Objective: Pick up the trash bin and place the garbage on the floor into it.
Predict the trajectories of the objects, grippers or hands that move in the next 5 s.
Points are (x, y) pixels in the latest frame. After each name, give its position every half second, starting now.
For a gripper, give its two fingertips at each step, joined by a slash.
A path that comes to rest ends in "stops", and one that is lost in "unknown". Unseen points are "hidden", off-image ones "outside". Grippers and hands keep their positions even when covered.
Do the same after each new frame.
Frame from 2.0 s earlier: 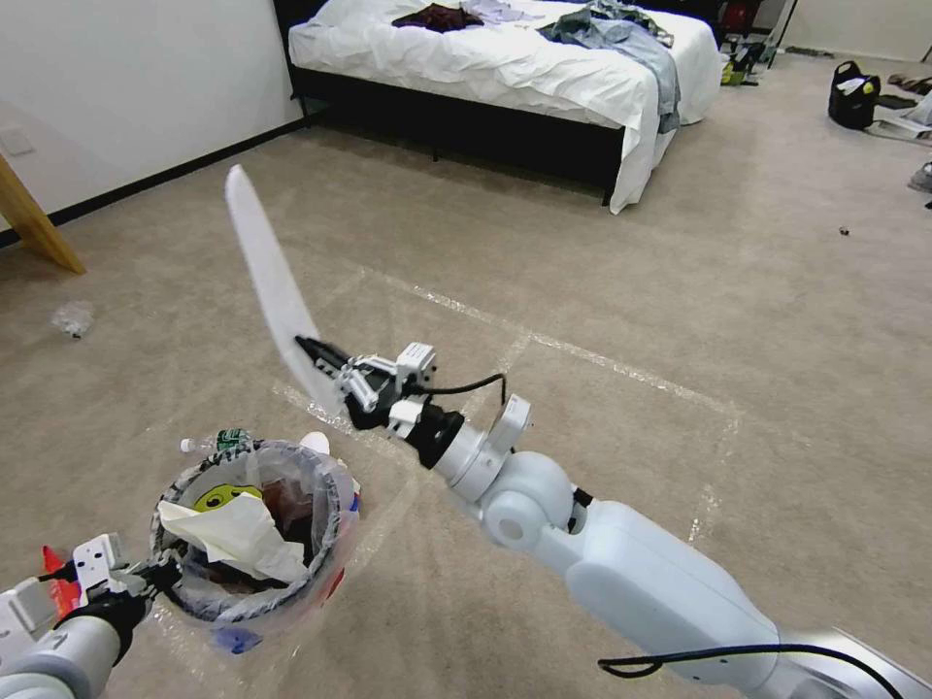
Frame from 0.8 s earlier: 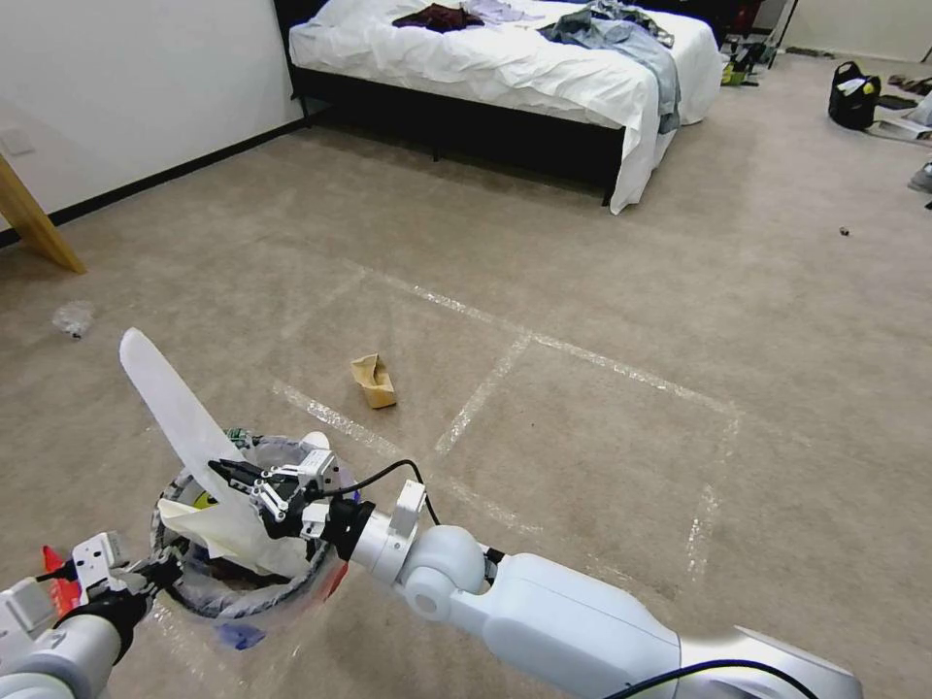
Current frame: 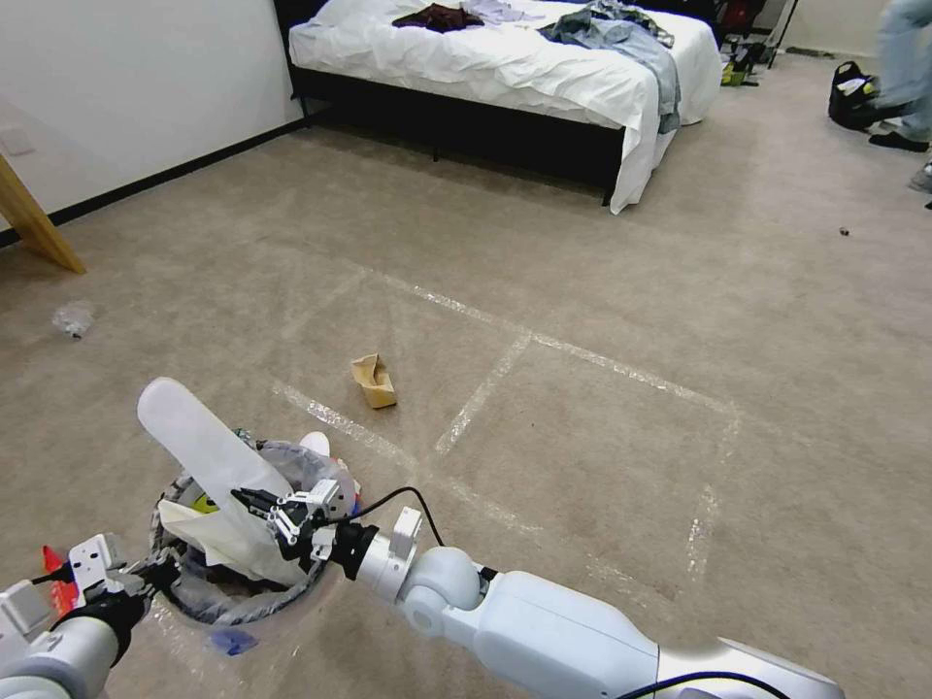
white slipper: (224, 472) (222, 491) (221, 494) (231, 503) (241, 497) (251, 486) (261, 475) (274, 508) (288, 531) stops
robot's right gripper: (241, 491)/(240, 491) (239, 513)/(239, 514) (246, 512)/(246, 512) (245, 499)/(233, 511) (255, 464)/(212, 508) (271, 444)/(219, 498) (272, 459)/(225, 509) (254, 502)/(211, 554) (227, 514)/(183, 569) (227, 494)/(183, 544) (214, 477)/(167, 526)

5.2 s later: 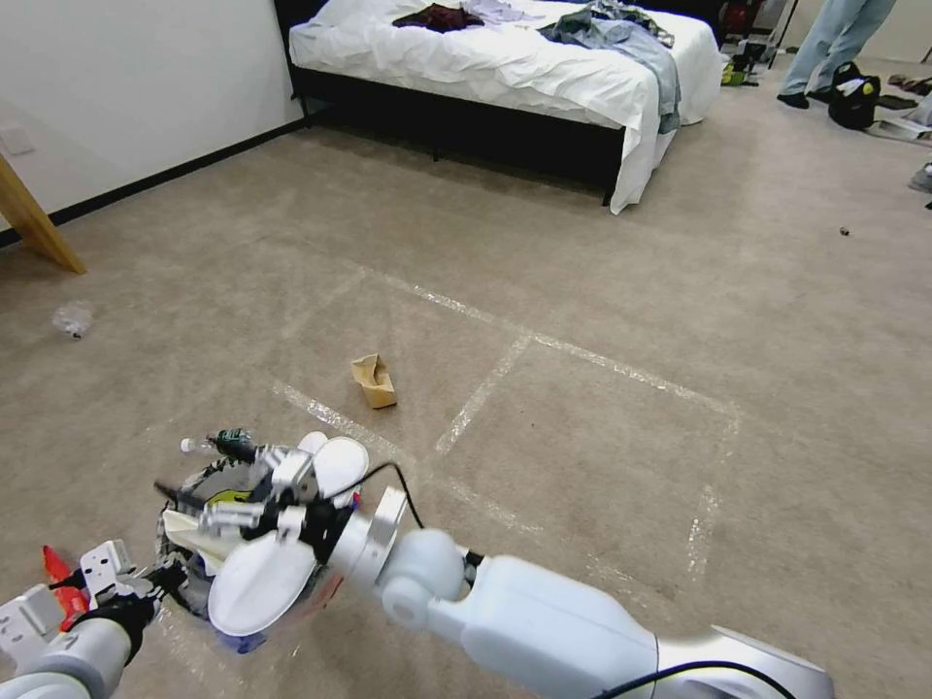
trash bin with plastic liner: (253, 540) (248, 545) (242, 545) (237, 546) (234, 550) (232, 549) (229, 548) (226, 550) stops
white slipper: (288, 536) (283, 541) (277, 542) (275, 543) (271, 548) (266, 548) (264, 546) stops
white slipper: (307, 483) (307, 483) (307, 483) (307, 483) (307, 483) (317, 481) (335, 476) (352, 472) (380, 465) (431, 456) (460, 454)
flattened red paper cup: hidden (341, 494) (341, 494) (341, 494) (341, 494) (348, 491) (364, 485) (380, 481) (406, 475) (456, 469) (483, 467)
robot's left gripper: (190, 545)/(191, 544) (182, 549)/(183, 548) (177, 549)/(178, 548) (172, 550)/(173, 550) (167, 554)/(168, 554) (163, 555)/(164, 554) (162, 555)/(163, 555) (160, 559)/(161, 558) (158, 561)/(159, 561) stops
robot's right gripper: (216, 440)/(167, 485) (318, 275)/(259, 301) (569, 222)/(506, 234) (712, 247)/(638, 253) (731, 275)/(658, 277) (716, 282)/(646, 284) (706, 283)/(638, 285) (698, 283)/(631, 286) (697, 284)/(630, 286) (692, 287)/(626, 288) (686, 287)/(620, 289)

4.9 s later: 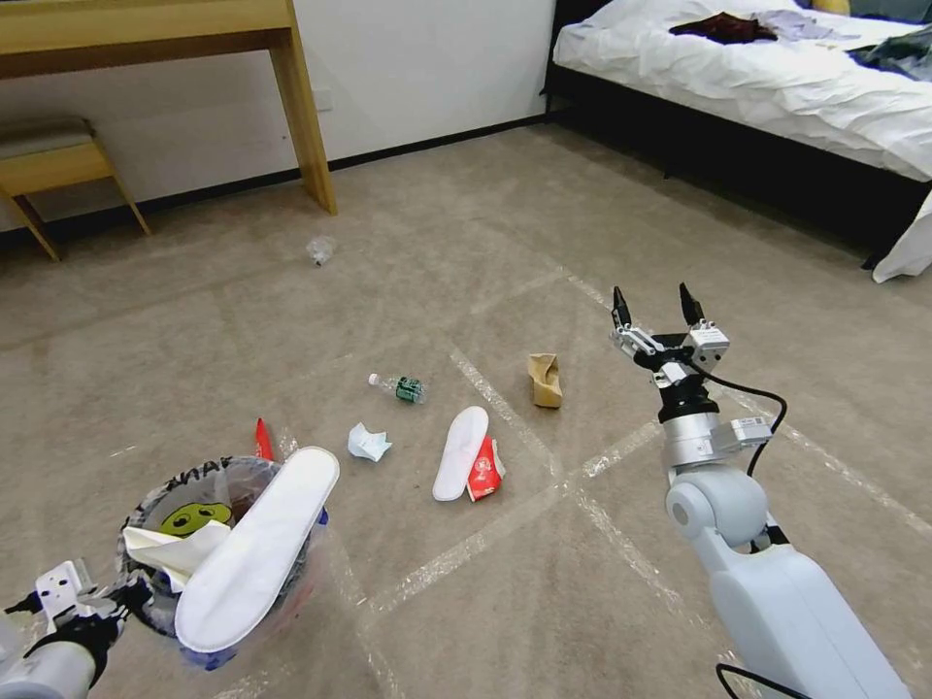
white slipper: (460, 454) (459, 454) (460, 478) (461, 501) (462, 524) stops
flattened red paper cup: (484, 467) (482, 467) (484, 493) (487, 518) (489, 543) stops
robot's right gripper: (686, 287)/(620, 290) (682, 290)/(617, 293) (683, 292)/(617, 296) (681, 294)/(615, 297) (673, 294)/(608, 298) (657, 300)/(593, 304) (610, 434)/(556, 433) (554, 532)/(504, 538) (518, 542)/(474, 549) (524, 532)/(483, 540) (514, 531)/(491, 536)

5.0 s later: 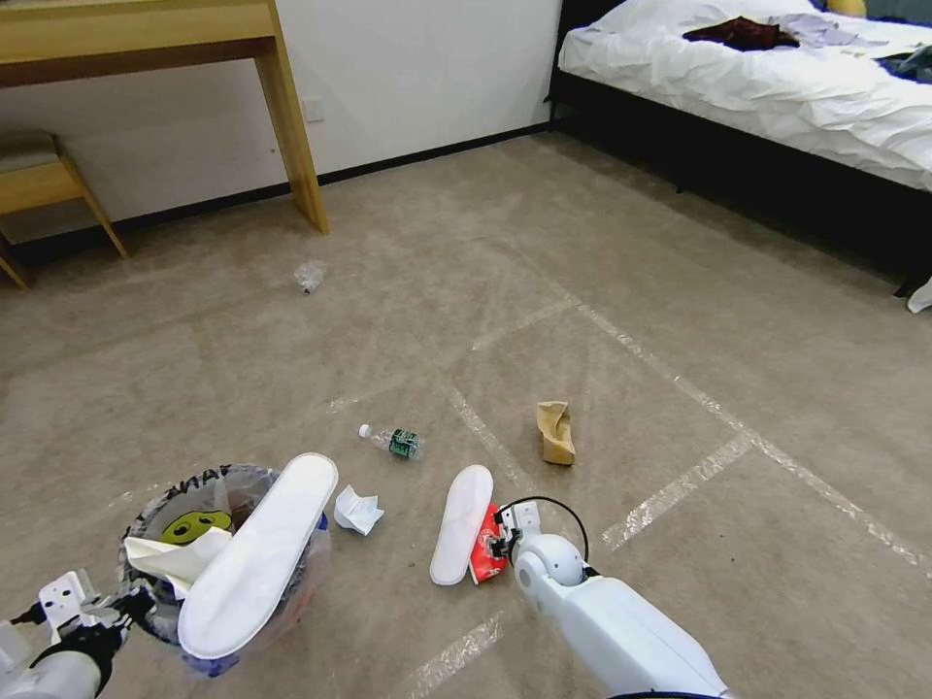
trash bin with plastic liner: (223, 559) (224, 561) (228, 557) (233, 552) (236, 547) (241, 543) (246, 539) (250, 535) (249, 530) stops
white slipper: (258, 555) (259, 556) (263, 553) (268, 548) (270, 544) (275, 540) (280, 536) (284, 532) (285, 528) stops
white slipper: (462, 524) (465, 524) (470, 517) (481, 517) stops
flattened red paper cup: (489, 543) (494, 542) (510, 524) (556, 475) (560, 422) (489, 421) (419, 419) (363, 424) (364, 456) (352, 473) (333, 481)
robot's left gripper: (154, 570)/(155, 569) (156, 571)/(157, 570) (162, 567)/(163, 566) (166, 560)/(167, 559) (166, 552)/(167, 552) (172, 550)/(173, 550) (187, 544)/(188, 543) (187, 542)/(187, 541) (185, 536)/(186, 535) stops
robot's right gripper: (514, 531)/(491, 536) (504, 537)/(501, 537) (517, 520)/(517, 520) (576, 480)/(576, 480) (578, 404)/(578, 404) (515, 331)/(515, 331) (432, 355)/(431, 355) (388, 424)/(388, 424) (392, 462)/(392, 462) (374, 467)/(373, 467) (355, 475)/(355, 475)

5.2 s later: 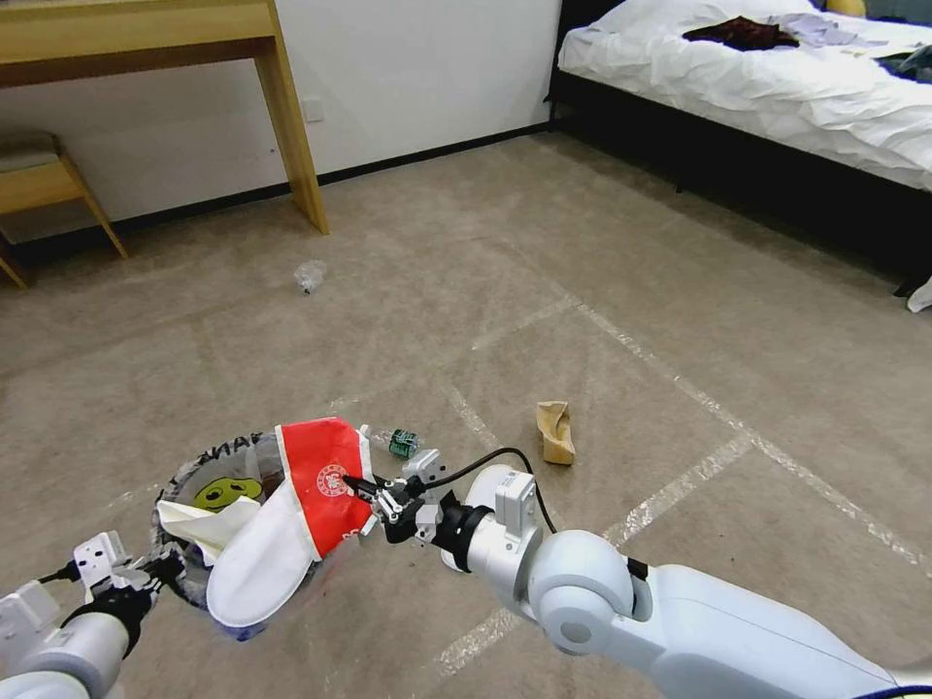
flattened red paper cup: (325, 483) (316, 485) (306, 486) (299, 490) (291, 491) (283, 491) (268, 493) (256, 492) (258, 488) (271, 488) (265, 494)
robot's right gripper: (352, 477)/(352, 477) (344, 478)/(344, 478) (334, 480)/(334, 480) (326, 483)/(326, 484) (321, 483)/(321, 484) (312, 484)/(312, 484) (298, 487)/(298, 487) (285, 485)/(285, 485) (286, 481)/(286, 481) (304, 480)/(304, 480) (296, 484)/(296, 484)

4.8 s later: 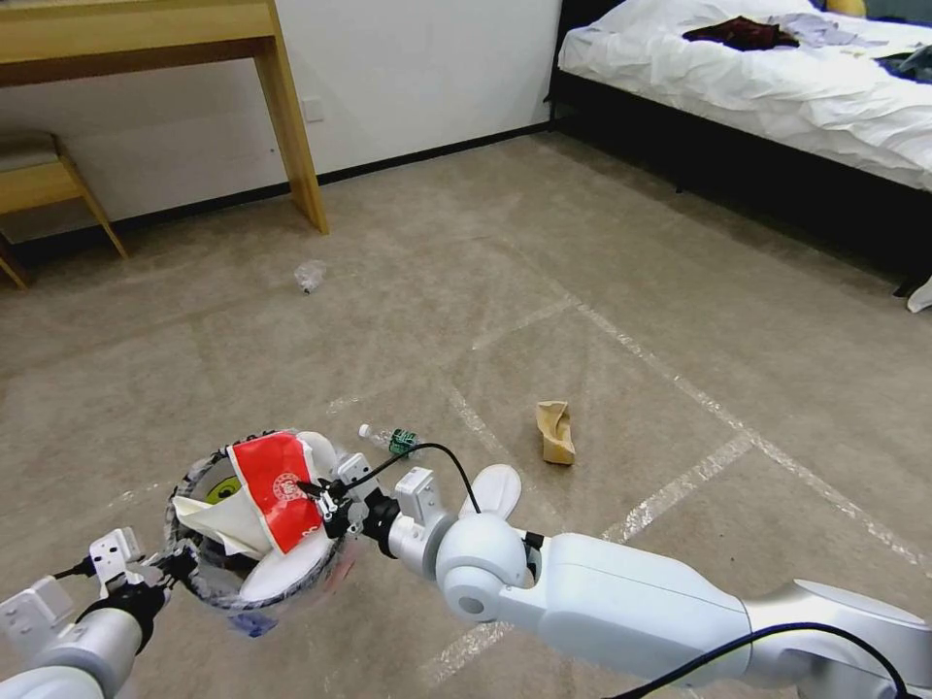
trash bin with plastic liner: (262, 524) (264, 524) (266, 521) (269, 520) (270, 521) (273, 523) (276, 525) (277, 527) (281, 527) stops
white slipper: (296, 521) (299, 520) (301, 518) (303, 517) (306, 518) (307, 522) (307, 528) (306, 531) (308, 533) stops
flattened red paper cup: (277, 489) (248, 501) (237, 505) (240, 505) (260, 504) (268, 511) (269, 519) (279, 518) (277, 521) (278, 526) (273, 529)
robot's right gripper: (304, 482)/(304, 482) (278, 491)/(278, 491) (267, 494)/(267, 494) (270, 495)/(269, 495) (291, 490)/(291, 490) (296, 500)/(295, 500) (297, 508)/(296, 508) (306, 505)/(306, 505) (305, 506)/(305, 507) (300, 518)/(300, 518) (301, 516)/(301, 516)

